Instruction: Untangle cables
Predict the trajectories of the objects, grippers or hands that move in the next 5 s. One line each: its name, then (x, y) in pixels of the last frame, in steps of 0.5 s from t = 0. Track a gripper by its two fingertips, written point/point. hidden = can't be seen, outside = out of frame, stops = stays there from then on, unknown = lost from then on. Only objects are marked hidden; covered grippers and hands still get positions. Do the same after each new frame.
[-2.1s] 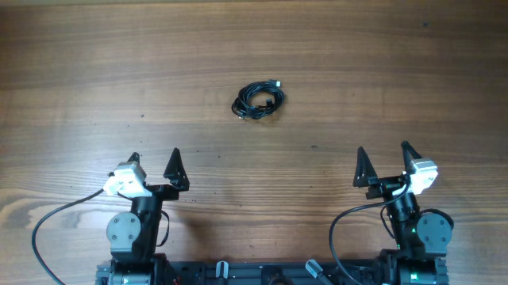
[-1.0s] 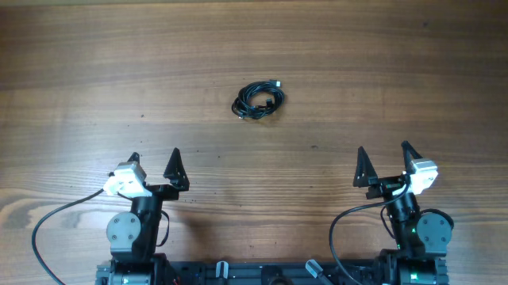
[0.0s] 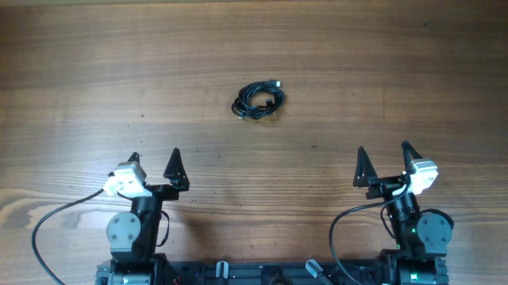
tangled black cable bundle: (258, 100) (258, 100) (258, 100) (258, 100) (258, 100) (258, 100) (258, 100) (265, 94) (278, 82) (291, 70) (300, 67)
robot's left gripper: (138, 154)/(175, 149) (138, 154)/(175, 149) (138, 154)/(175, 149) (133, 147)/(172, 144) (122, 107)/(166, 99) (216, 62)/(254, 57) (236, 94)/(264, 97) (248, 95)/(249, 95) (258, 74)/(259, 72) (297, 78)/(298, 77) (304, 80)/(305, 79)
robot's right gripper: (361, 148)/(402, 142) (361, 148)/(402, 142) (362, 148)/(401, 143) (348, 153)/(385, 137) (345, 115)/(378, 104) (345, 73)/(375, 76) (342, 79)/(371, 86) (342, 79)/(371, 87) (338, 74)/(365, 82) (329, 62)/(345, 69) (294, 49)/(306, 57)

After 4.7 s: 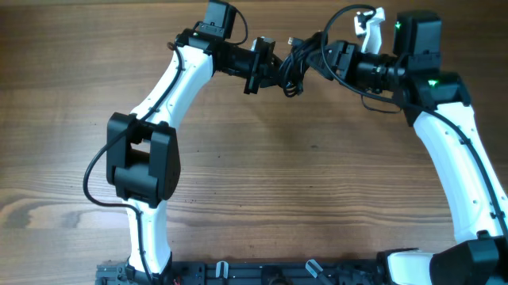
tangled black cable bundle: (296, 65) (303, 68) (305, 74) (302, 82) (299, 81) (295, 86) (288, 109) (287, 71) (288, 48) (289, 63) (289, 66)
robot's left gripper: (298, 78)/(298, 77) (310, 82)/(310, 81) (305, 91)/(306, 90) (299, 94)/(300, 93) (298, 93)/(298, 92) (300, 96)/(301, 95) (284, 124)/(284, 124) (266, 70)/(267, 70) (266, 48)/(266, 48) (278, 58)/(278, 59) (274, 55)/(274, 56)
robot's right gripper: (307, 58)/(322, 65) (298, 54)/(299, 54) (371, 59)/(372, 59) (332, 66)/(343, 74) (322, 54)/(331, 62) (300, 60)/(308, 65) (304, 88)/(308, 90) (300, 86)/(302, 86) (314, 56)/(314, 56) (313, 68)/(313, 68) (315, 74)/(317, 74)

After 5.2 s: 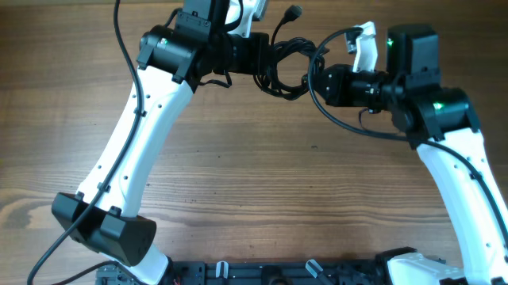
tangled black cable bundle: (290, 66) (287, 62) (300, 63) (308, 60) (302, 53) (302, 51) (368, 87) (414, 127) (421, 135) stops
robot's left gripper: (273, 56)/(274, 56) (275, 57)/(276, 57) (288, 65)/(289, 65) (276, 51)/(276, 51) (279, 53)/(279, 53) (282, 56)/(282, 56) (288, 58)/(288, 58) (272, 67)/(273, 66) (274, 76)/(280, 75) stops
robot's right gripper: (310, 80)/(311, 80) (292, 70)/(294, 70) (330, 49)/(344, 52) (344, 62)/(363, 60) (338, 46)/(350, 40) (329, 32)/(336, 28) (360, 79)/(360, 80) (368, 90)/(373, 92) (391, 120)/(411, 131) (390, 131)/(412, 142) (390, 127)/(415, 140)

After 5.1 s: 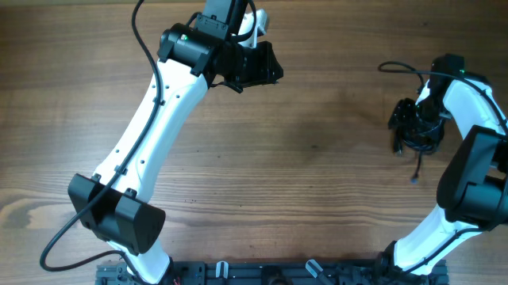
tangled black cable bundle: (419, 132) (412, 133) (410, 133) (374, 131) (324, 128) (296, 104) (294, 101) (303, 121) (313, 125) (318, 127) (319, 127)
robot's left gripper: (273, 75)/(282, 74) (253, 67)/(259, 66) (227, 67)/(234, 64) (237, 72)/(245, 69) (216, 67)/(218, 66) (246, 61)/(258, 59) (286, 71)/(295, 71) (290, 85)/(290, 85) (280, 79)/(293, 77) (294, 109)/(306, 110) (305, 118)/(316, 121)
robot's right gripper: (390, 127)/(412, 138) (325, 122)/(329, 123) (364, 106)/(382, 115) (385, 127)/(405, 138) (316, 133)/(321, 134) (283, 108)/(284, 106) (282, 108)/(284, 106) (282, 80)/(282, 80) (336, 84)/(348, 91) (350, 88)/(372, 98) (350, 90)/(372, 100)

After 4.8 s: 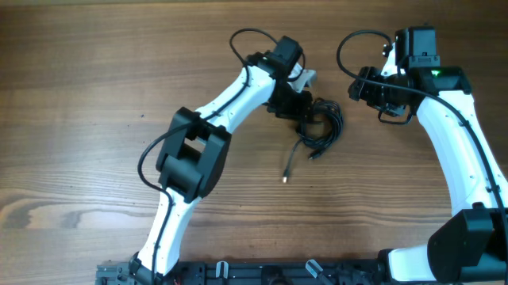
tangled black cable bundle: (318, 127) (321, 125) (310, 98) (301, 82) (298, 86) (292, 93) (305, 89) (270, 51) (287, 67) (297, 83) (295, 85)
robot's left gripper: (302, 118)/(313, 121) (305, 117)/(312, 118) (305, 122)/(306, 122) (286, 85)/(286, 85) (285, 87)/(285, 86) (284, 90)/(284, 90) (293, 92)/(293, 92) (254, 56)/(254, 56) (272, 68)/(272, 68) (284, 81)/(284, 81) (284, 82)/(284, 82)
robot's right gripper: (350, 89)/(372, 99) (350, 92)/(372, 102) (347, 94)/(368, 103) (312, 83)/(329, 84) (307, 80)/(318, 80) (302, 90)/(302, 90) (309, 95)/(309, 95) (350, 111)/(351, 111) (315, 75)/(330, 76) (311, 77)/(321, 78) (305, 87)/(306, 87)

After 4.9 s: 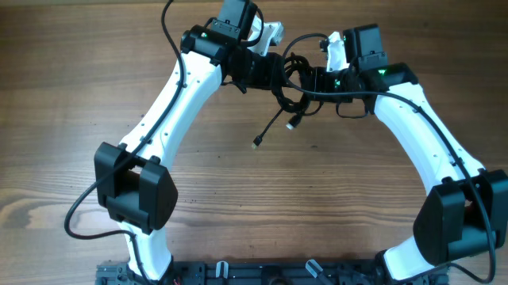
tangled black cable bundle: (292, 85) (305, 83) (294, 77) (284, 73) (287, 80) (295, 69) (301, 44) (302, 49) (314, 69) (320, 74) (325, 76)
robot's left gripper: (284, 82)/(284, 82) (287, 82)/(288, 82) (274, 75)/(274, 75) (270, 65)/(271, 65) (272, 74)/(273, 74) (257, 68)/(257, 68) (286, 36)/(286, 35) (283, 45)/(283, 45) (305, 60)/(306, 60) (306, 73)/(306, 73) (318, 78)/(318, 78)
robot's right gripper: (304, 87)/(307, 88) (317, 83)/(317, 83) (314, 87)/(314, 87) (357, 79)/(365, 84) (308, 63)/(330, 66) (317, 84)/(318, 84) (319, 84)/(319, 84) (323, 54)/(330, 53) (306, 54)/(315, 55) (304, 55)/(305, 55) (362, 36)/(362, 36)

